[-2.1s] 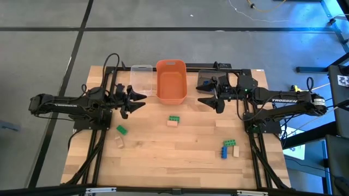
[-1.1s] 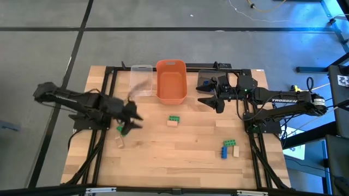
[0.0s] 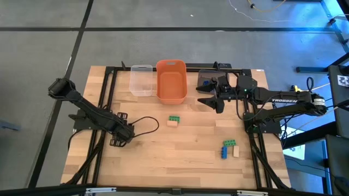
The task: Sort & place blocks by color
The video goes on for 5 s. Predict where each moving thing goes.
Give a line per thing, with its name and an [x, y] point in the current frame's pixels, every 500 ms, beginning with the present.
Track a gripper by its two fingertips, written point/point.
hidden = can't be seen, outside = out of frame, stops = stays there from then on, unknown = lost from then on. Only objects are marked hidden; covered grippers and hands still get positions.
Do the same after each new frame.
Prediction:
green toy brick: hidden hidden hidden [145, 113] [149, 105] [155, 98] [156, 92] hidden hidden hidden hidden
robot's left gripper: [123, 128]/[122, 135] [124, 128]/[122, 135] [124, 129]/[123, 133] [142, 119]/[142, 124] [149, 96]/[150, 100] [160, 97]/[160, 101] [160, 90]/[160, 94] [138, 78]/[141, 80] [137, 83]/[141, 86] [135, 77]/[142, 81] [146, 72]/[150, 77]
robot's right gripper: [198, 99]/[196, 89] [198, 99]/[196, 89] [198, 99]/[196, 89] [198, 100]/[196, 89] [198, 99]/[196, 89] [193, 110]/[191, 99] [193, 110]/[190, 99] [192, 108]/[191, 97] stops

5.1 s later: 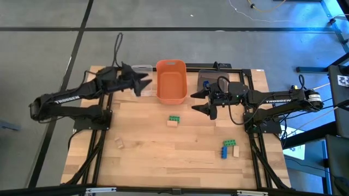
green toy brick: [230, 143] [230, 143] [230, 143] [230, 143] [230, 143] [230, 143] [230, 143] [230, 143] hidden hidden [231, 130]
robot's left gripper: [149, 75]/[152, 81] [154, 88]/[154, 97] [153, 99]/[150, 109] [149, 93]/[147, 104] [149, 94]/[148, 104] [152, 98]/[152, 107] stops
robot's right gripper: [192, 107]/[191, 96] [192, 106]/[190, 95] [192, 106]/[190, 95] [192, 106]/[190, 95] [192, 105]/[190, 95] [191, 112]/[191, 104] [204, 138]/[206, 127] [233, 149]/[231, 135] [229, 149]/[228, 137] [228, 140]/[227, 132] [222, 132]/[221, 125]

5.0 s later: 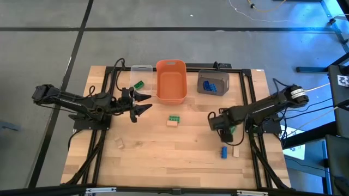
green toy brick: [231, 130] [232, 128] [233, 127] [231, 129] [230, 132] hidden hidden hidden [210, 128] [200, 125] [191, 123]
robot's right gripper: [222, 132]/[221, 125] [225, 132]/[225, 125] [223, 131]/[224, 121] [224, 131]/[224, 130] [232, 138]/[234, 136] [230, 135]/[239, 134] [229, 128]/[238, 130] [229, 129]/[235, 131] [217, 132]/[220, 131] [198, 125]/[199, 121] [188, 128]/[188, 124]

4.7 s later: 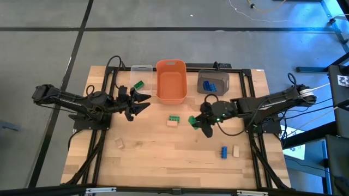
green toy brick: [194, 122] [189, 124] [183, 117] [179, 111] [176, 110] [174, 109] [173, 110] [173, 112] stops
robot's left gripper: [151, 96]/[150, 103] [151, 96]/[150, 103] [152, 98]/[151, 105] [165, 101]/[166, 109] [173, 103]/[173, 112] [173, 105]/[173, 114] [173, 104]/[173, 113] [167, 97]/[169, 107] [173, 107]/[173, 116] [180, 111]/[179, 121] [177, 110]/[177, 116]
robot's right gripper: [192, 125]/[193, 121] [187, 128]/[187, 124] [181, 119]/[181, 115] [172, 112]/[173, 108] [172, 112]/[172, 107] [172, 115]/[171, 110] [171, 118]/[170, 113] stops

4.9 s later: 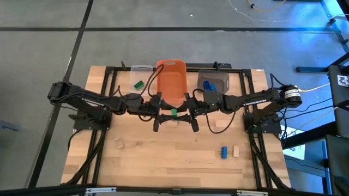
green toy brick: [174, 114] [163, 108] [151, 102] [145, 99] hidden hidden hidden hidden [149, 83] stops
robot's left gripper: [177, 109]/[177, 116] [170, 107]/[170, 112] [148, 96]/[149, 100] [143, 90]/[145, 94] [140, 73]/[144, 75] [142, 78]/[146, 79] [141, 76]/[148, 80] [146, 69]/[152, 75] [154, 100]/[154, 111] stops
robot's right gripper: [173, 119]/[172, 114] [175, 118]/[174, 109] [187, 108]/[190, 96] [190, 107]/[193, 96] [190, 106]/[193, 94] [190, 104]/[194, 94] [190, 104]/[194, 94] [190, 105]/[194, 94] [190, 111]/[192, 100] [190, 114]/[191, 103] [179, 137]/[180, 125]

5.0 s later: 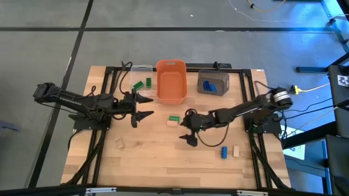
green toy brick: [174, 119] [174, 119] [174, 119] [176, 118] [189, 121] [193, 123] [195, 126] [196, 127] [196, 127] [194, 123] [184, 126]
robot's left gripper: [153, 101]/[154, 111] [153, 100]/[154, 110] [153, 99]/[154, 109] [153, 99]/[154, 109] [153, 99]/[154, 109] [153, 99]/[154, 109] [153, 98]/[154, 109] [153, 98]/[154, 108] [153, 98]/[154, 108] [153, 99]/[154, 109] [160, 108]/[159, 120]
robot's right gripper: [179, 137]/[180, 125] [176, 124]/[176, 124] [175, 121]/[175, 121] [178, 119]/[178, 119] [192, 123]/[192, 123] [194, 124]/[195, 123] [191, 132]/[193, 122] [192, 133]/[194, 123] [193, 130]/[193, 126] [197, 128]/[198, 124] [184, 128]/[184, 124]

